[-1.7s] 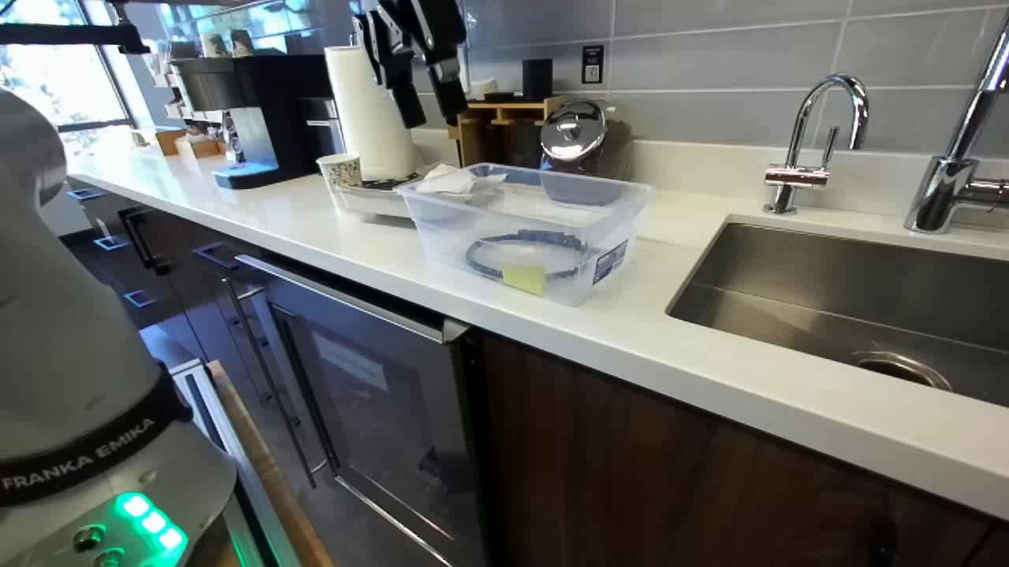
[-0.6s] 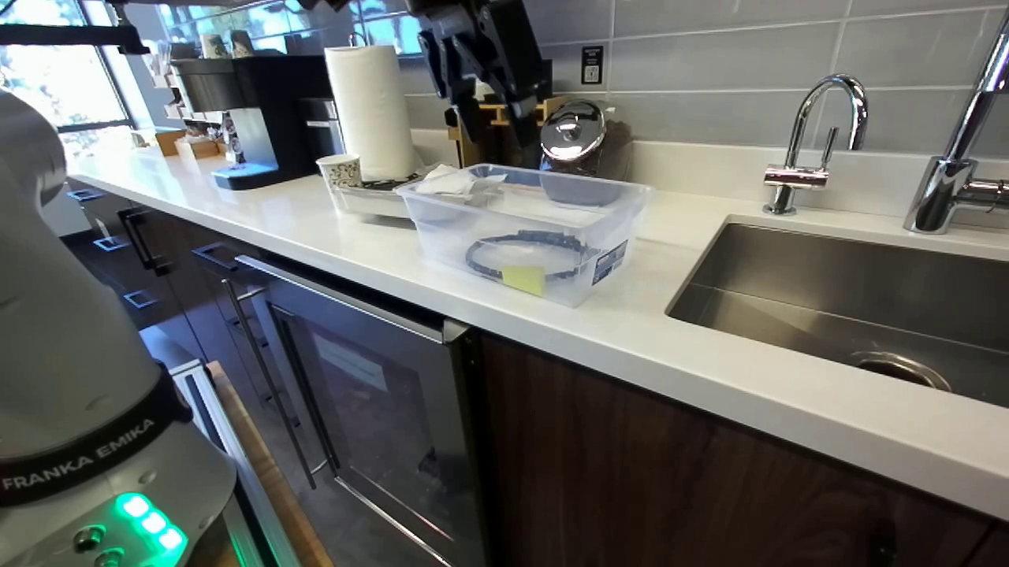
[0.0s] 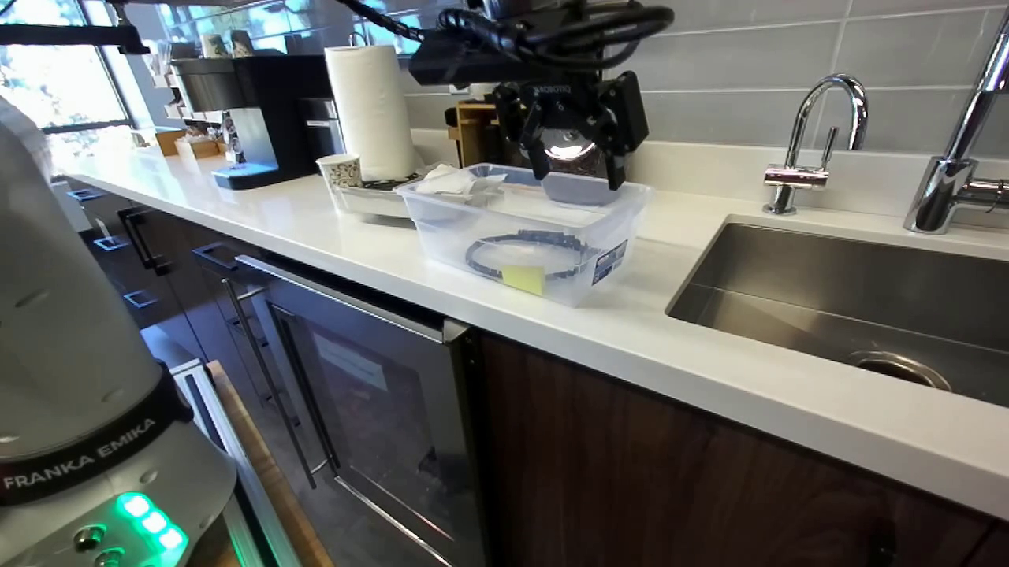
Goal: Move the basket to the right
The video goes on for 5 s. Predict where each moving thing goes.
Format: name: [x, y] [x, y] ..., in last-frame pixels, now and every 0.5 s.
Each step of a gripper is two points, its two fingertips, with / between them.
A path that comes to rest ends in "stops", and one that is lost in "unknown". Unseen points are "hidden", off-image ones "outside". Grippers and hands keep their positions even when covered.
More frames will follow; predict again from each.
clear plastic bin: [525, 230] [525, 230] [525, 230] [525, 230] [525, 230] [522, 230] [506, 227] [512, 192] [571, 139] [634, 118] [646, 124]
gripper: [614, 184]/[545, 177] [625, 209]/[559, 194] [630, 209]/[564, 195] [642, 216]/[576, 200] [642, 229]/[596, 218] [623, 242]/[615, 240] [602, 250]/[599, 248] [596, 240]/[593, 237] [619, 186]/[617, 183] [639, 165]/[638, 162] [645, 148]/[646, 145]

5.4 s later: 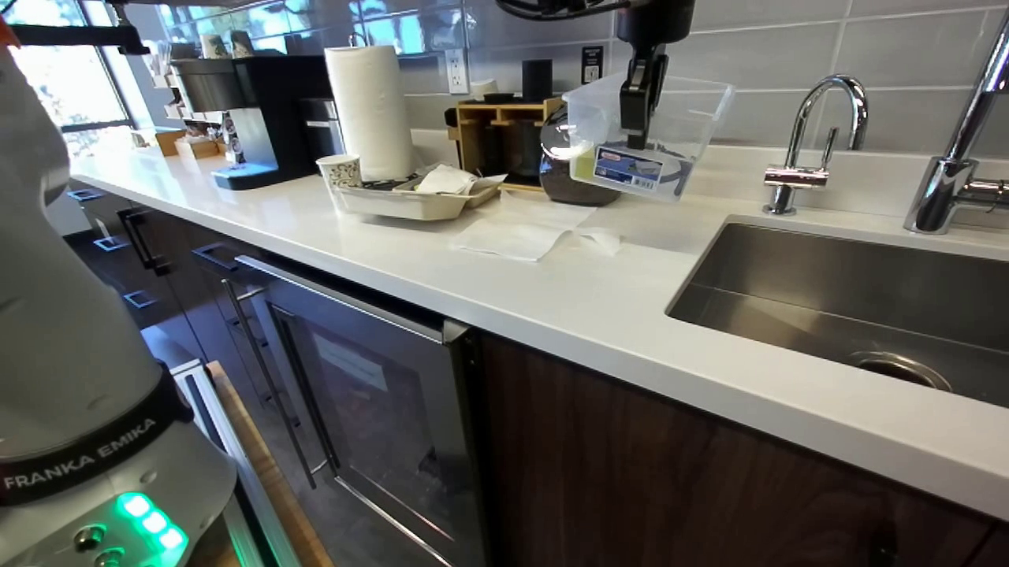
clear plastic bin: [645, 134] [651, 139] [651, 139] [652, 141] [653, 145] [654, 150] [655, 156] [658, 162] [659, 173] [659, 179] [658, 182]
gripper: [637, 151]/[638, 149] [641, 152]/[642, 150] [641, 152]/[642, 150] [641, 152]/[642, 150] [640, 161]/[641, 160] [639, 167]/[640, 165] [641, 167]/[642, 165] [642, 174]/[643, 173] [642, 185]/[643, 184] [644, 193]/[645, 192] [639, 197]/[641, 196]

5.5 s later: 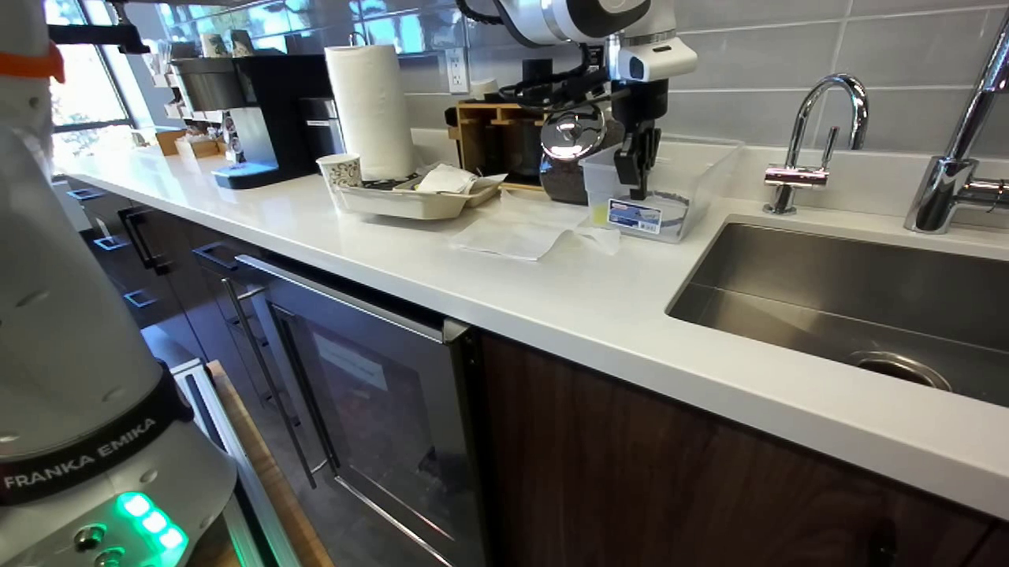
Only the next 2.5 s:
gripper: [638, 200]/[639, 199] [637, 203]/[638, 202] [636, 205]/[641, 199] [640, 184]/[654, 166] [655, 124]/[659, 102] [663, 63]/[639, 43]

